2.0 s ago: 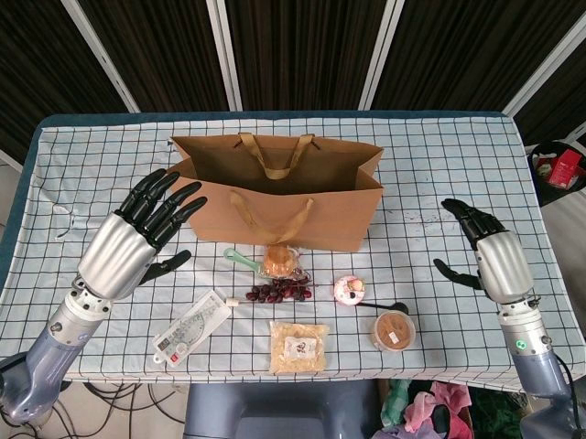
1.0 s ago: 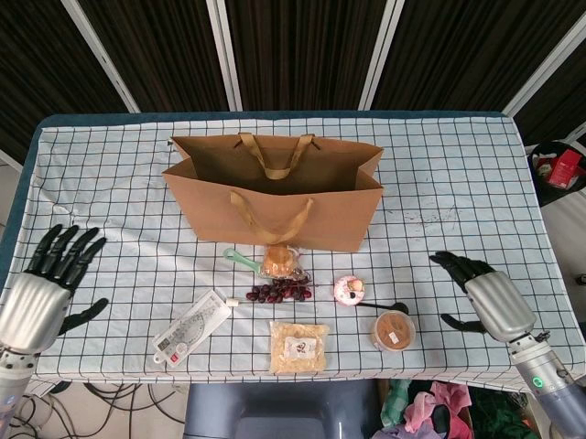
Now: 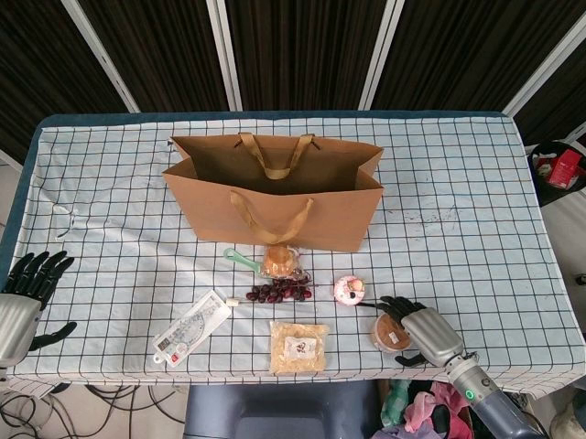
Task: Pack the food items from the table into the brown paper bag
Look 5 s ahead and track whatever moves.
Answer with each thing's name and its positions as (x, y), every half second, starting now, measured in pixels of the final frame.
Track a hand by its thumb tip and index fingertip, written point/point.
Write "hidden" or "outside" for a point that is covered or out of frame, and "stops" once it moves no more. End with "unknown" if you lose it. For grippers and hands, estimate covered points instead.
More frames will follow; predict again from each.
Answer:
clear jar of cookies: (393, 331) (390, 324) (433, 261) (453, 181) (388, 137) (332, 143) (315, 161) hidden hidden hidden hidden
left robot hand: (76, 325)/(74, 259) (75, 322)/(72, 257) (74, 320)/(69, 256) (76, 320)/(72, 256) (79, 319)/(76, 255) (80, 318)/(78, 254) (76, 317)/(72, 252) (70, 314)/(62, 249) stops
right robot hand: (396, 358)/(375, 305) (387, 346)/(372, 302) (419, 279)/(426, 238) (432, 199)/(456, 155) (369, 158)/(386, 109) (317, 165)/(325, 116) (305, 182)/(308, 122) (325, 172)/(337, 105) (397, 192)/(418, 127) (431, 291)/(425, 235) (391, 318)/(377, 266)

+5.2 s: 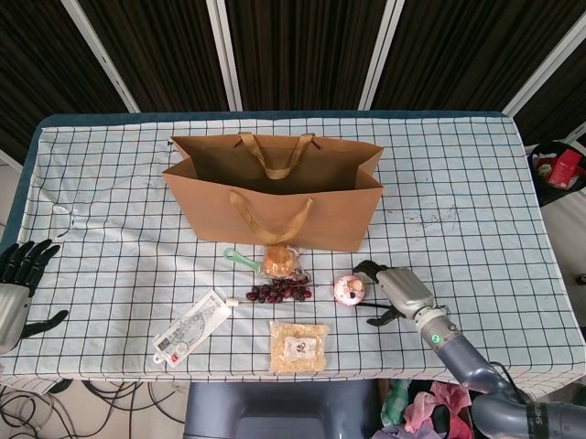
small pink cake: (349, 290) (349, 290) (349, 287) (355, 275) (404, 231) (459, 155) (393, 129) (332, 146) (304, 176) (286, 203) hidden
left robot hand: (68, 312)/(60, 246) (65, 311)/(57, 246) (64, 311)/(55, 245) (64, 311)/(55, 245) (64, 312)/(55, 246) (64, 313)/(54, 247) (63, 314)/(53, 247) (62, 313)/(51, 246) (61, 311)/(49, 245) (60, 311)/(48, 245) (77, 320)/(71, 254)
right robot hand: (367, 321)/(353, 271) (350, 314)/(336, 265) (347, 306)/(336, 267) (350, 291)/(344, 260) (391, 245)/(398, 213) (437, 169)/(459, 132) (374, 147)/(391, 104) (319, 165)/(325, 123) (317, 172)/(324, 120) (353, 166)/(373, 100) (461, 233)/(482, 176)

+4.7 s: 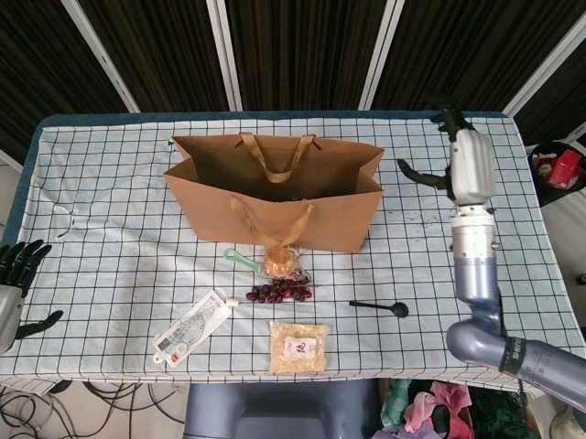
square yellow snack packet: (299, 348) (299, 348) (299, 348) (299, 348) (299, 348) (299, 348) (301, 350) (300, 351) (299, 345) (298, 295) (277, 194)
left robot hand: (62, 312)/(51, 246) (87, 326)/(84, 259) (164, 345)/(185, 284) (247, 377)/(285, 323) (270, 378)/(309, 327) (284, 377)/(324, 328) (285, 375)/(325, 332) (288, 370)/(320, 338) (289, 361)/(319, 331) (288, 316)/(322, 279) (269, 222)/(292, 167)
right robot hand: (398, 161)/(428, 98) (504, 281)/(518, 228) (479, 328)/(488, 278) (483, 327)/(494, 278) (485, 325)/(496, 276) (485, 324)/(497, 275) (488, 319)/(502, 273) (490, 317)/(504, 272) (494, 314)/(508, 270) stops

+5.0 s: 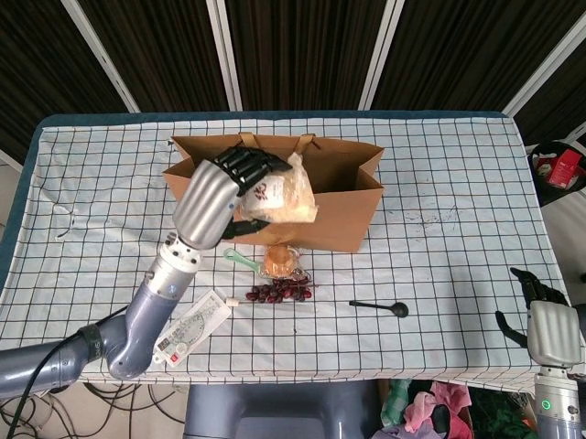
square yellow snack packet: (277, 194) (259, 151) hidden hidden hidden hidden hidden hidden hidden hidden hidden
plastic-wrapped bun: (280, 262) (280, 262) (280, 262) (280, 262) (280, 262) (280, 262) (280, 262) (281, 262) (282, 263) (282, 264) (285, 273)
left robot hand: (269, 222)/(292, 167) (251, 180)/(271, 125) (259, 184)/(273, 117) (225, 232)/(236, 167) (190, 294)/(205, 241) (224, 305)/(244, 258) (257, 299)/(279, 252) (269, 293)/(291, 246) (274, 288)/(296, 247) (276, 287)/(296, 251) (275, 294)/(299, 259)
right robot hand: (496, 312)/(511, 269) (498, 311)/(513, 269) (503, 310)/(518, 268) (505, 309)/(521, 267) (504, 309)/(520, 268) (505, 310)/(522, 269) (508, 310)/(526, 268) (510, 308)/(528, 268) (512, 307)/(530, 267) stops

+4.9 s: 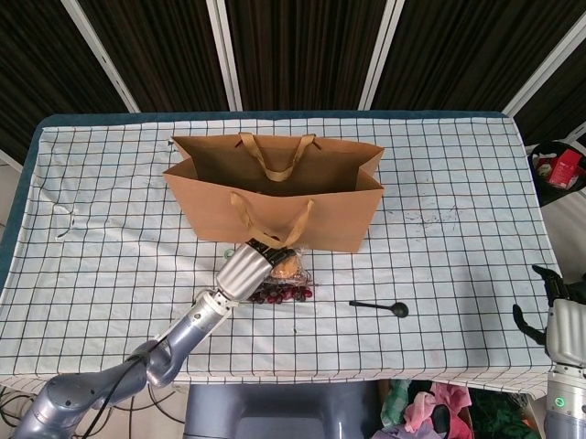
plastic-wrapped bun: (283, 266) (296, 300) (309, 304) (302, 236) (269, 164) (278, 186) (281, 195) stops
left robot hand: (274, 288)/(296, 252) (281, 320)/(311, 286) (290, 324)/(325, 288) (287, 261)/(315, 218) (264, 190)/(277, 141) (266, 190)/(271, 125) (220, 246)/(224, 185) (194, 305)/(208, 252) (234, 317)/(255, 267) (283, 313)/(307, 267) (290, 304)/(309, 266)
right robot hand: (515, 305)/(533, 266) (518, 304)/(537, 266) (520, 304)/(539, 266) (518, 305)/(537, 267) (516, 304)/(536, 266) (520, 302)/(539, 265) (518, 302)/(537, 266) (511, 303)/(529, 267) (517, 302)/(536, 266) (530, 301)/(551, 265) (531, 300)/(553, 264)

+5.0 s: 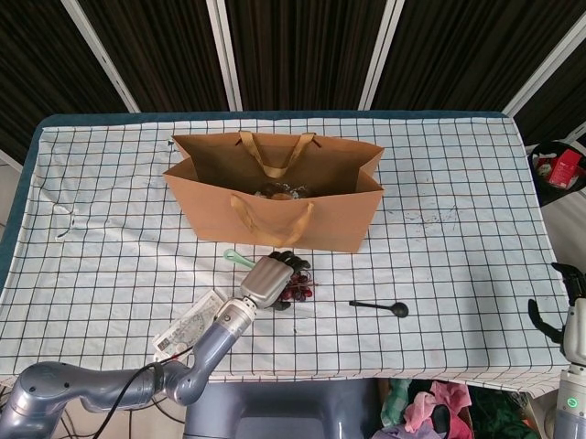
bunch of red grapes: (281, 290) (283, 288) (285, 286) (285, 283) (287, 283) (298, 275) (298, 218) (271, 157) (266, 168) (257, 176) (254, 186)
left robot hand: (290, 304)/(309, 266) (288, 298)/(304, 270) (286, 293)/(300, 271) (284, 290)/(299, 269) (284, 290)/(301, 268) (294, 282)/(313, 261) (294, 228)/(311, 204) (267, 170)/(279, 142) (262, 175)/(284, 114) (254, 176)/(278, 113) (246, 180)/(268, 123)
right robot hand: (530, 300)/(552, 264) (529, 300)/(549, 265) (527, 300)/(548, 265) (528, 300)/(548, 265) (529, 300)/(549, 265) (529, 300)/(550, 266) (529, 301)/(550, 267) (528, 303)/(547, 268) (526, 303)/(544, 269) stops

